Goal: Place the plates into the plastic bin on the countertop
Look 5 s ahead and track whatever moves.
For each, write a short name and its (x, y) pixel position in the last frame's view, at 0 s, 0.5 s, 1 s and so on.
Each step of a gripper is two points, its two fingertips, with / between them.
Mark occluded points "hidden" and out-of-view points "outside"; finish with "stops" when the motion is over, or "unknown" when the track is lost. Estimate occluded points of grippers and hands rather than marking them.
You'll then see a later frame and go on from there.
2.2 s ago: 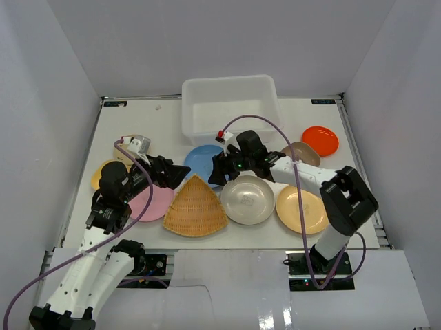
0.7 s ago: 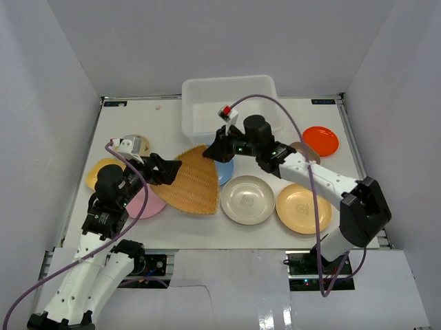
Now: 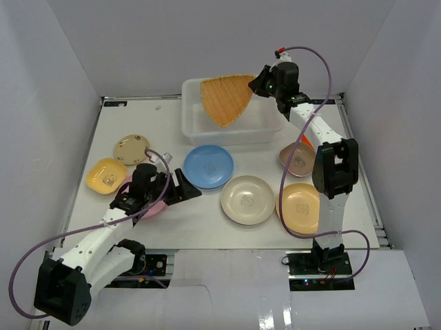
woven fan-shaped plate: (227, 98) (229, 112) (227, 117) stops
large cream plate: (247, 200) (247, 200) (247, 200) (245, 204) (234, 192) (222, 153) (222, 116) (225, 94) (227, 110) (225, 118) hidden
blue plate: (208, 166) (207, 170) (206, 172) (205, 172) (205, 173) (206, 176) (210, 182) (219, 188) (228, 158) (239, 113) (232, 110)
robot's left gripper: (190, 196)/(201, 193) (208, 215)/(223, 213) (216, 211)/(231, 210) (224, 209)/(225, 208) (212, 199)/(212, 199) (184, 165)/(184, 165) (190, 119)/(190, 119) (203, 100)/(203, 100) (203, 120)/(211, 118) (193, 110)/(208, 105) (159, 135)/(172, 129)
robot's right gripper: (250, 84)/(250, 84) (250, 100)/(251, 100) (244, 109)/(252, 111) (251, 113)/(264, 116) (242, 154)/(252, 153) (224, 172)/(232, 171) (233, 176)/(233, 176) (243, 175)/(243, 175) (262, 142)/(262, 142) (269, 100)/(269, 100) (255, 101)/(255, 101)

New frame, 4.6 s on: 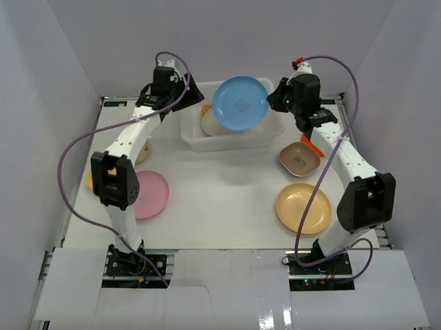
blue plate: (241, 103) (229, 112) (225, 117) (225, 118) (225, 118) (225, 118) (225, 118) (225, 118) (225, 118) hidden (225, 118)
pink plate: (143, 195) (143, 195) (143, 195) (143, 195) (145, 200) (152, 202) (167, 175) (195, 134) (218, 108) (222, 114) (223, 117)
round yellow plate: (303, 208) (303, 208) (303, 208) (303, 208) (303, 208) (302, 205) (297, 198) (289, 200) (284, 202) (280, 198) (271, 151)
robot's left gripper: (187, 103)/(203, 97) (158, 159)/(171, 152) (160, 196)/(173, 191) (159, 200)/(171, 198) (170, 201)/(170, 201) (177, 199)/(177, 199) (189, 165)/(189, 165) (237, 99)/(237, 99) (242, 113)/(242, 113) (235, 110)/(254, 116) (205, 93)/(230, 95)
robot's right gripper: (268, 98)/(268, 98) (253, 104)/(253, 104) (244, 111)/(254, 112) (253, 131)/(265, 131) (266, 177)/(283, 176) (269, 200)/(284, 199) (269, 199)/(270, 199) (263, 203)/(263, 203) (259, 205)/(259, 205) (259, 201)/(259, 201) (249, 163)/(249, 163)

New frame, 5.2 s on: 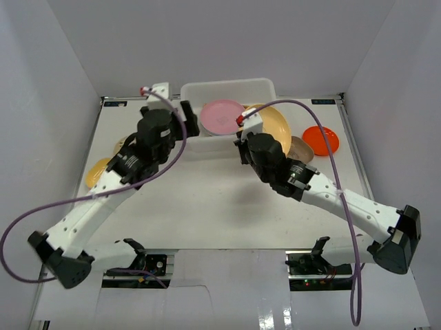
round yellow plate: (267, 131) (231, 96) (211, 107) (224, 115) stops
square yellow dish: (106, 176) (106, 176) (106, 176) (106, 176) (106, 176) (106, 176) (112, 188) (122, 188) (165, 134) (205, 119) (223, 111)
square brown dish: (294, 153) (294, 153) (294, 153) (294, 153) (294, 153) (294, 153) (293, 153) (293, 153) (293, 160) (284, 170) (274, 170)
robot's left gripper: (171, 118)/(196, 116) (133, 181)/(153, 172) (129, 187)/(149, 180) (117, 184)/(136, 177) (117, 176)/(134, 170) (120, 180)/(135, 176) (128, 182)/(128, 182) (138, 179)/(138, 179) (178, 120)/(178, 120) (217, 107)/(217, 107) (240, 109)/(240, 109)
robot's right gripper: (240, 141)/(240, 141) (209, 112)/(209, 112) (197, 120)/(197, 120) (206, 127)/(213, 118) (219, 119)/(229, 112) (249, 152)/(256, 149) (272, 165)/(283, 162) (279, 168)/(290, 166) (279, 168)/(280, 168) (269, 174)/(269, 174) (260, 181)/(260, 181)

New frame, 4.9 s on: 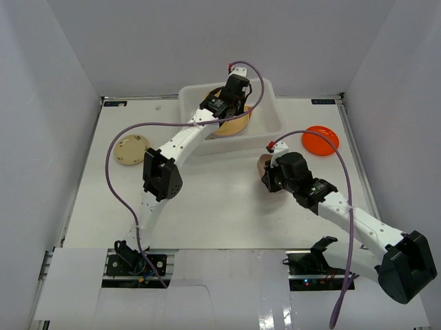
square brown dish: (274, 173) (274, 164) (259, 129) hidden hidden (224, 118) stops
small beige patterned plate: (132, 149) (132, 149) (132, 149) (132, 149) (132, 149) (133, 148) (136, 143) (141, 132) (169, 103) (207, 107) (224, 114)
small orange plate: (320, 141) (320, 141) (320, 141) (320, 141) (320, 141) (320, 141) (320, 141) (321, 140) (321, 136) (313, 117) (270, 98)
robot's left gripper: (236, 107)/(236, 107) (235, 108)/(251, 111) (209, 84)/(230, 83) (110, 165)/(121, 149) (116, 175)/(122, 158) (124, 167)/(128, 155) (129, 157)/(129, 157) (128, 145)/(128, 145) (154, 118)/(154, 118) (207, 109)/(207, 109) (208, 121)/(212, 117)
robot's right gripper: (263, 178)/(263, 178) (264, 173)/(264, 173) (251, 140)/(251, 140) (219, 123)/(219, 123) (211, 125)/(218, 118) (300, 117)/(308, 118) (329, 157)/(334, 170) (329, 152)/(330, 162) (328, 149)/(328, 149) (329, 135)/(329, 135) (281, 107)/(281, 107)

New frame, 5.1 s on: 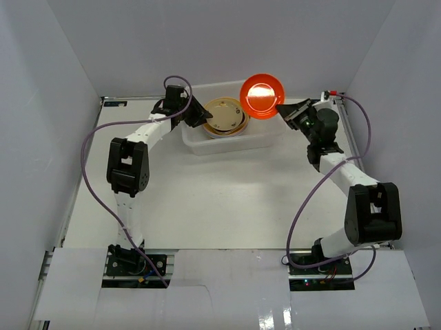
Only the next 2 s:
small orange plate: (263, 96) (239, 101) (225, 113) (226, 116) (227, 118)
robot's left gripper: (207, 121)/(212, 116) (196, 114)/(211, 104) (179, 126)/(197, 118) (172, 130)/(191, 125) (171, 133)/(190, 131)
robot's right gripper: (278, 106)/(278, 106) (253, 108)/(253, 108) (236, 113)/(241, 118) (238, 106)/(252, 114) (260, 122)/(260, 122)

